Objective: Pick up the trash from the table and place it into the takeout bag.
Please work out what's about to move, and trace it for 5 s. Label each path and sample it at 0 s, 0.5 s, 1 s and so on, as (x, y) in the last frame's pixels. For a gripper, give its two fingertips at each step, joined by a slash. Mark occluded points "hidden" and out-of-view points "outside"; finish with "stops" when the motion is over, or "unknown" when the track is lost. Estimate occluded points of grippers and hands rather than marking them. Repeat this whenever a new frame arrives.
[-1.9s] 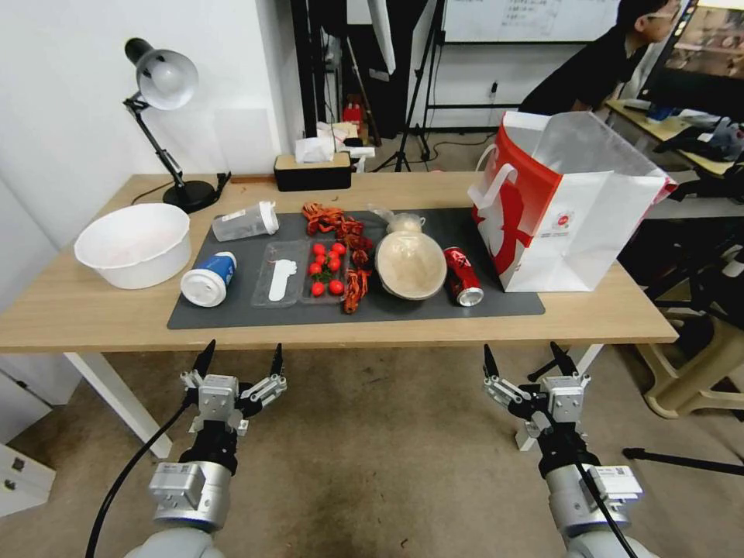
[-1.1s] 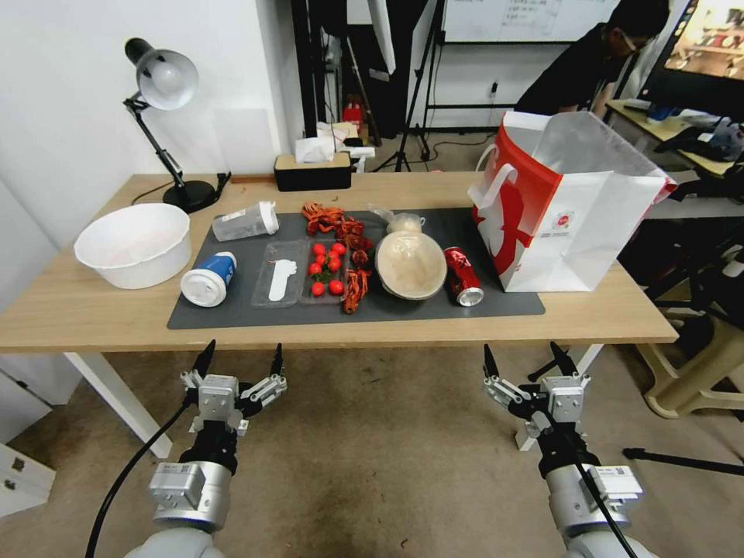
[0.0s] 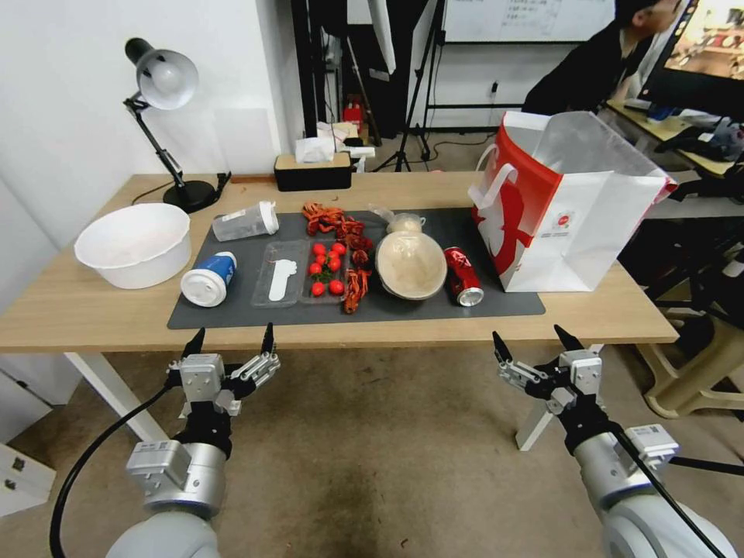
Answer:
red soda can: (463, 276) (463, 276) (463, 276) (463, 276) (463, 276) (463, 276) (465, 276) (479, 258) (516, 196) (596, 98) (609, 120)
robot's left gripper: (206, 330)/(271, 325) (214, 328)/(277, 325) (214, 333)/(277, 330) (212, 336)/(275, 332) (209, 336)/(273, 332) (206, 339)/(270, 333) (207, 340)/(270, 334) (210, 340)/(273, 335) (207, 345)/(272, 340) (207, 348)/(272, 342) (206, 352)/(272, 346)
robot's right gripper: (556, 324)/(496, 330) (554, 288)/(498, 294) (535, 271)/(485, 280) (509, 276)/(463, 287) (495, 273)/(451, 284) (481, 273)/(442, 283) (473, 281)/(451, 286) (491, 281)/(466, 287) (518, 218)/(487, 227) (596, 120)/(560, 125) (638, 118)/(595, 118)

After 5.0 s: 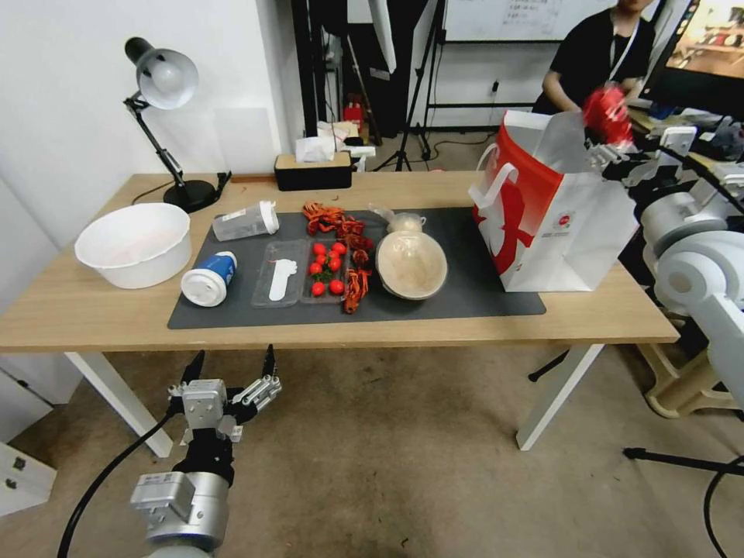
beige paper bowl: (410, 265) (410, 265) (410, 265) (410, 265) (410, 265) (410, 265) (410, 265) (410, 265) (409, 264) (408, 262) (446, 205)
robot's right gripper: (638, 118)/(595, 118) (641, 125)/(577, 126) (563, 187)/(505, 191) (556, 288)/(498, 295) (552, 318)/(495, 323) (508, 295)/(465, 285) (485, 296)/(450, 278) (445, 292)/(414, 267) (427, 295)/(406, 276) (424, 288)/(419, 284) (480, 221)/(479, 221)

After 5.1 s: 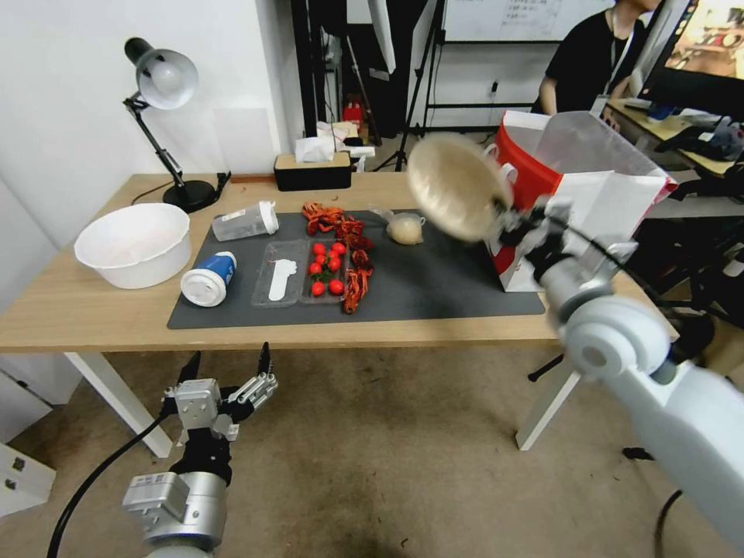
beige paper bowl: (459, 187) (566, 77) (579, 141) hidden hidden hidden hidden hidden hidden hidden hidden
robot's right gripper: (501, 191)/(500, 190) (626, 79)/(624, 79) (643, 123)/(622, 123) (640, 115)/(582, 115) (549, 182)/(496, 182) (558, 300)/(502, 302) (542, 344)/(487, 347) (516, 325)/(463, 329) (491, 271)/(444, 276) (451, 225)/(409, 230) (441, 216)/(401, 221)

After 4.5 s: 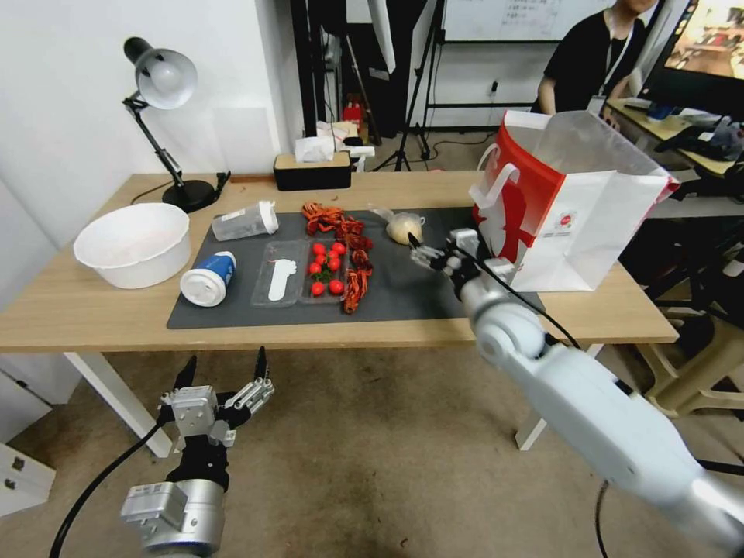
plastic-wrapped bun: (403, 227) (404, 226) (405, 225) (412, 208) (446, 176) (581, 94) (604, 100) hidden hidden hidden hidden
robot's right gripper: (451, 225)/(409, 230) (441, 216)/(401, 221) (429, 224)/(396, 229) (416, 227)/(402, 229) (437, 163)/(434, 164) (596, 87)/(592, 87) (618, 116)/(588, 118) (637, 125)/(569, 130) (607, 119)/(541, 120) (540, 173)/(484, 176) (544, 241)/(488, 248)

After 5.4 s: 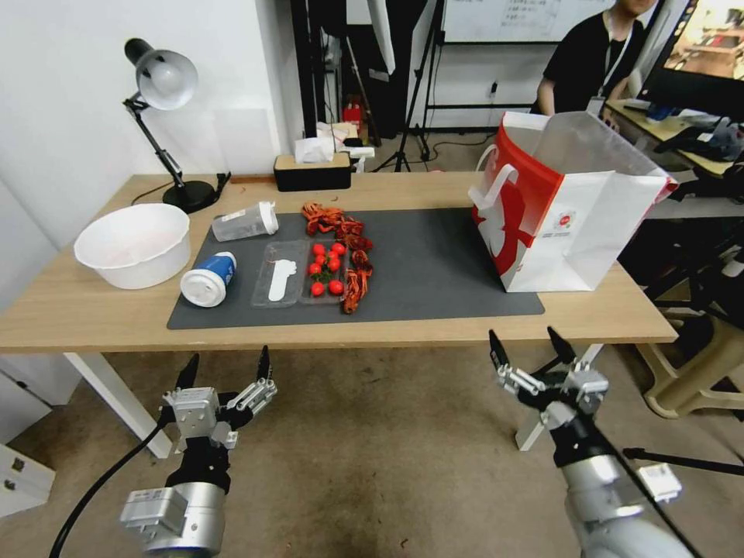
blue and white paper cup: (209, 279) (209, 279) (209, 278) (210, 277) (211, 275) (212, 273) (211, 272) (213, 270) (221, 245) (282, 164) (391, 129)
robot's left gripper: (200, 355)/(266, 347) (193, 323)/(257, 316) (182, 267)/(238, 261) (171, 275)/(225, 269) (174, 281)/(226, 274) (187, 285)/(233, 276) (180, 287)/(226, 277) (186, 280)/(225, 271) (199, 255)/(231, 249) (237, 192)/(269, 191) (367, 135)/(398, 139)
robot's right gripper: (549, 328)/(493, 331) (532, 343)/(477, 346) (529, 342)/(474, 347) (521, 340)/(467, 347) (519, 340)/(464, 347) (517, 342)/(463, 348) (515, 343)/(462, 349) (517, 342)/(464, 348) (515, 341)/(461, 346) (520, 341)/(465, 346) (548, 348)/(487, 351)

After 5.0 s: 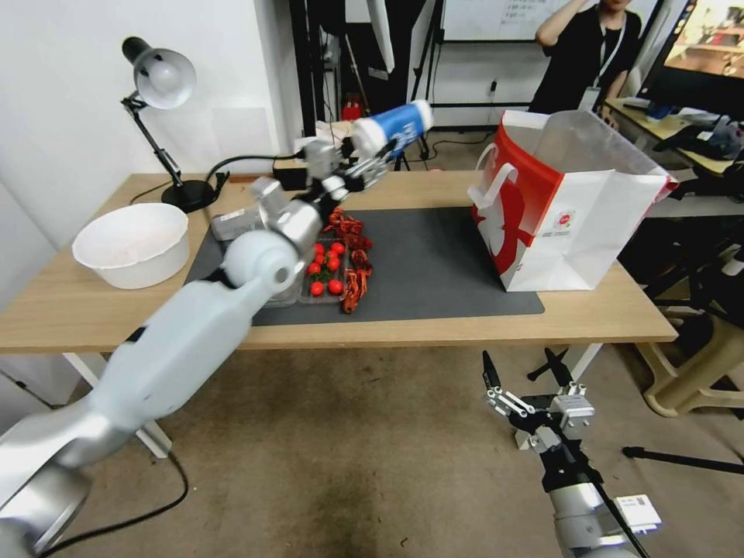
blue and white paper cup: (391, 129) (475, 122) (559, 115) (570, 116) hidden hidden hidden hidden hidden hidden hidden
robot's left gripper: (367, 135)/(398, 139) (458, 113)/(493, 119) (537, 105)/(572, 124) (531, 98)/(577, 130) (520, 96)/(568, 127) (465, 102)/(514, 128) (311, 185)/(360, 200) (237, 261)/(290, 271) (175, 303)/(235, 306) (174, 302)/(234, 304) (190, 273)/(246, 278)
robot's right gripper: (548, 348)/(487, 351) (556, 355)/(494, 356) (563, 358)/(500, 358) (560, 356)/(497, 357) (559, 355)/(496, 356) (558, 355)/(495, 356) (554, 361)/(492, 362) (544, 360)/(483, 362) (536, 360)/(476, 363) stops

